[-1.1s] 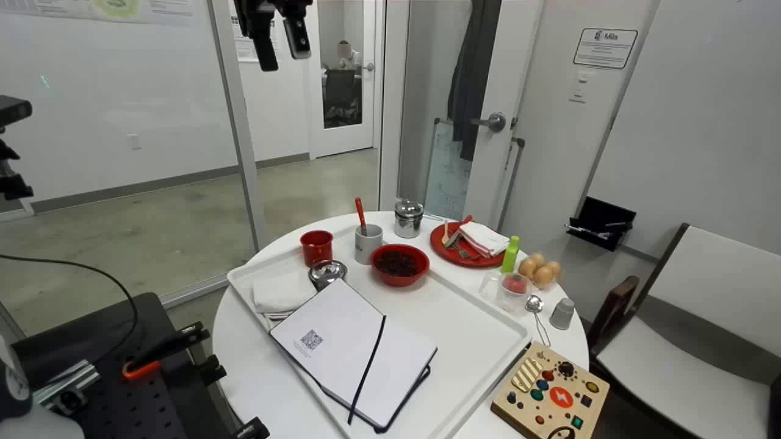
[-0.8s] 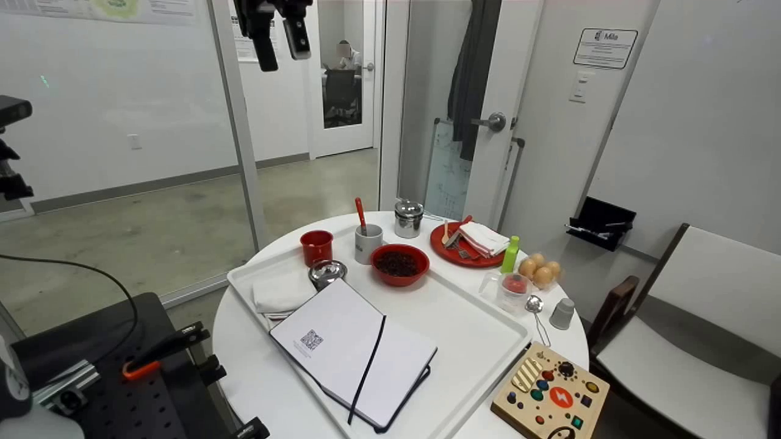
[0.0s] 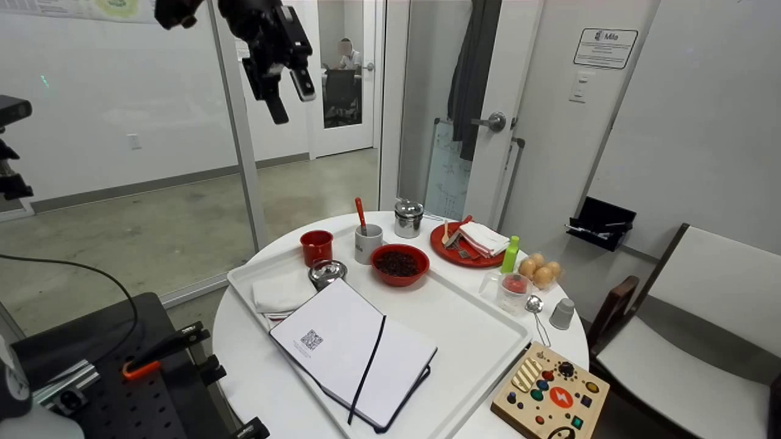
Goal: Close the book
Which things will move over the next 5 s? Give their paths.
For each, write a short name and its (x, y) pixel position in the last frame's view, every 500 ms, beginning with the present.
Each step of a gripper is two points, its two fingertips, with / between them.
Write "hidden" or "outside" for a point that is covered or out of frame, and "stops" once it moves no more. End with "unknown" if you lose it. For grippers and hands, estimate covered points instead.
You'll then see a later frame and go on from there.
gripper: (309, 102)/(284, 124) (316, 172)/(289, 192) (318, 198)/(290, 214) (316, 201)/(287, 220) (306, 233)/(278, 250) (316, 260)/(290, 275) (323, 271)/(298, 285) (329, 283)/(305, 297) (334, 290)/(310, 305) (335, 292)/(312, 308) (339, 286)/(317, 302)

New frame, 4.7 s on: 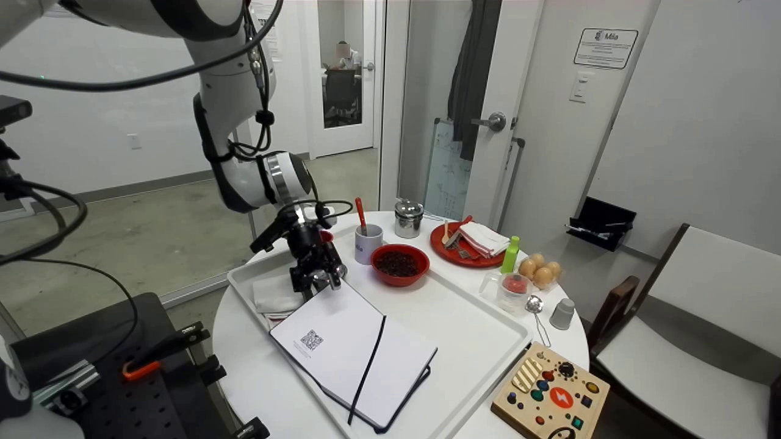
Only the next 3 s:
navy notebook with white pages: (355, 352) (356, 350) (358, 349) (363, 348) (369, 351) (375, 362) (378, 370)
gripper: (337, 290)/(313, 306) (341, 284)/(319, 301) (345, 277)/(326, 294) (343, 287)/(328, 304) (338, 297)/(325, 313) (340, 307)/(328, 322) (342, 311)/(332, 324)

